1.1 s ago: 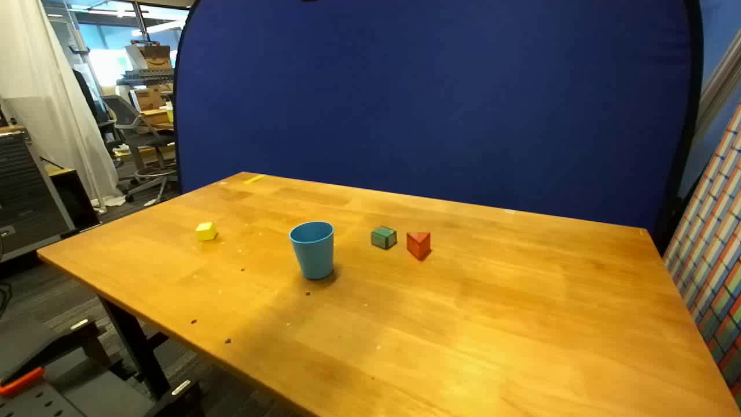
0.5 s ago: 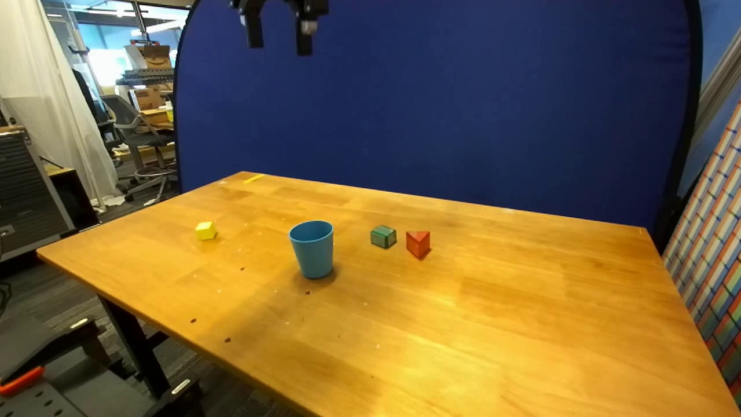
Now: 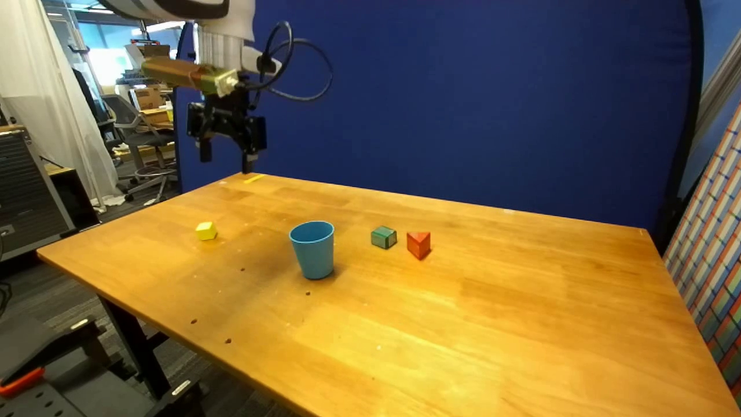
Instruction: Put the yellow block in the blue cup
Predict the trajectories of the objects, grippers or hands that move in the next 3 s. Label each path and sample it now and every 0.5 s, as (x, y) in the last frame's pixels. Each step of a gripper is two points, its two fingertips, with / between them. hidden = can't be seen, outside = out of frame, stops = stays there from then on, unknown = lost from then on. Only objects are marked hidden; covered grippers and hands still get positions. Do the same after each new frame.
yellow block: (206, 231) (206, 231) (222, 226) (241, 220) (265, 213) (318, 192) (311, 207)
gripper: (248, 172)/(209, 163) (207, 227)/(169, 216) (221, 236)/(183, 232) (222, 237)/(200, 237) (280, 215)/(268, 216) (344, 186)/(332, 189) (320, 218)/(308, 218)

